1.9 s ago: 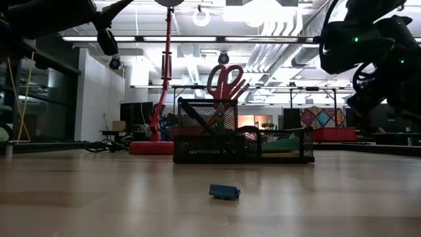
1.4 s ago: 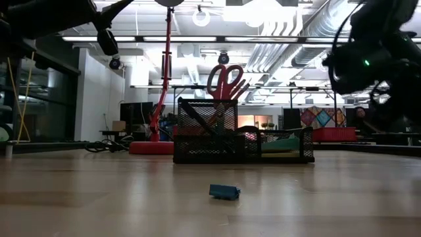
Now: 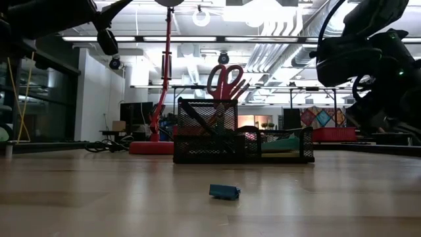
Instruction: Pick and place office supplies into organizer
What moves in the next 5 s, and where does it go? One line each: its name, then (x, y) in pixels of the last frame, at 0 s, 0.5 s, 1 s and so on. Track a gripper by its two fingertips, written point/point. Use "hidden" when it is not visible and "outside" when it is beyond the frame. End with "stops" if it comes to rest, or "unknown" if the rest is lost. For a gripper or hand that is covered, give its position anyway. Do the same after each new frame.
robot's left gripper: outside outside outside outside (136, 0)/outside outside (142, 25)/(140, 16) (142, 27)/(141, 18) (143, 30)/(141, 21) (143, 32)/(141, 23) (142, 29)/(140, 19)
robot's right gripper: outside (420, 154)/(420, 154) (370, 123)/(370, 123) (353, 30)/(366, 49) outside/(401, 36) (344, 40)/(366, 57) (392, 89)/(406, 94) (398, 111)/(401, 112) (374, 103)/(381, 105) outside outside

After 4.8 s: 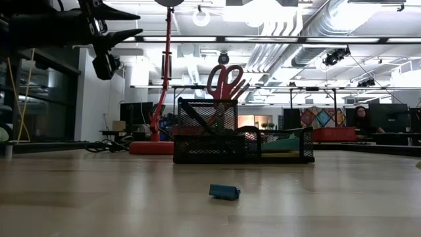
robot's left gripper: (142, 29)/(141, 20) (142, 29)/(140, 19) (141, 29)/(139, 19) (143, 34)/(141, 25) (143, 45)/(143, 36) (143, 51)/(143, 42) (143, 55)/(143, 46) (143, 53)/(142, 45) (143, 55)/(143, 47) (141, 63)/(142, 54) (140, 70)/(141, 61)
robot's right gripper: outside outside outside outside (420, 175)/(420, 175) outside (414, 99)/(414, 99) (396, 121)/(411, 122) (365, 122)/(385, 123) (359, 153)/(381, 156) (392, 144)/(416, 144)

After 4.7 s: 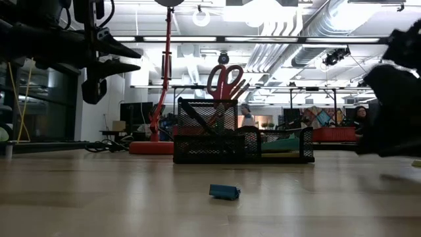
yellow eraser: (418, 164) (418, 164) (418, 164) hidden hidden hidden (391, 184) stops
robot's left gripper: (141, 66)/(141, 58) (138, 75)/(139, 67) (138, 78)/(139, 71) (140, 74)/(141, 67) (142, 61)/(143, 53) (142, 61)/(143, 54) (142, 61)/(143, 54) (142, 63)/(143, 56) (142, 66)/(143, 59) (139, 78)/(140, 72) (138, 80)/(139, 74)
robot's right gripper: (356, 148)/(377, 150) (398, 148)/outside (399, 165)/(420, 162) (407, 174)/outside (406, 168)/(409, 168) (357, 163)/(359, 164) (326, 111)/(327, 111) (385, 58)/(385, 58) outside outside outside

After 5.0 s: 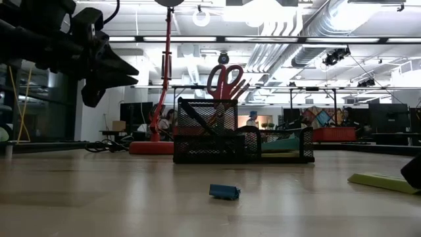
robot's left gripper: (138, 80)/(139, 74) (137, 85)/(138, 80) (131, 99)/(133, 94) stops
robot's right gripper: outside outside outside outside outside outside outside (394, 210)/outside (345, 203)/(375, 195) (382, 213)/(395, 210) (393, 206)/(397, 206)

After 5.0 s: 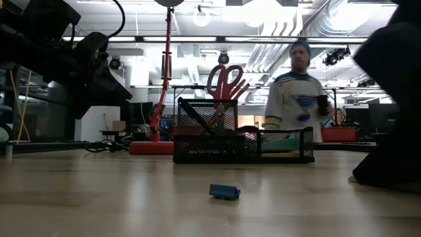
yellow eraser: (388, 183) (394, 184) (337, 96) (256, 61) (199, 44) (203, 68) (210, 115) (210, 117) (212, 128) (214, 142) (214, 142)
robot's left gripper: (130, 102)/(132, 97) (129, 102)/(132, 97) (129, 102)/(132, 97) (129, 102)/(131, 96) (136, 86)/(137, 78) (139, 73)/(141, 65) (142, 39)/(140, 29) (141, 34)/(139, 23) (140, 33)/(139, 23) (141, 35)/(139, 25) (142, 41)/(141, 31)
robot's right gripper: (393, 206)/(397, 206) (388, 179)/(391, 178) (319, 97)/(321, 97) (248, 26)/(248, 26) (199, 45)/(199, 45) (203, 72)/(203, 72) (212, 116)/(212, 116) (203, 109)/(204, 109) (192, 114)/(192, 114) (200, 89)/(200, 89) (235, 5)/(263, 46)

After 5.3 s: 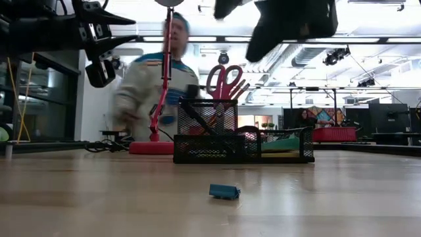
blue binder clip: (224, 192) (224, 192) (224, 192) (224, 192) (224, 192) (218, 193) (202, 196) (186, 199) (177, 189) (178, 157) (180, 125)
robot's right gripper: (228, 18)/(255, 57) (229, 88)/(264, 111) (204, 110)/(264, 133) (196, 114)/(254, 132) (192, 169)/(255, 189) (198, 184)/(259, 204) (210, 186)/(242, 197) (227, 218)/(244, 224) outside (203, 192)/(203, 192) (191, 130)/(191, 130)

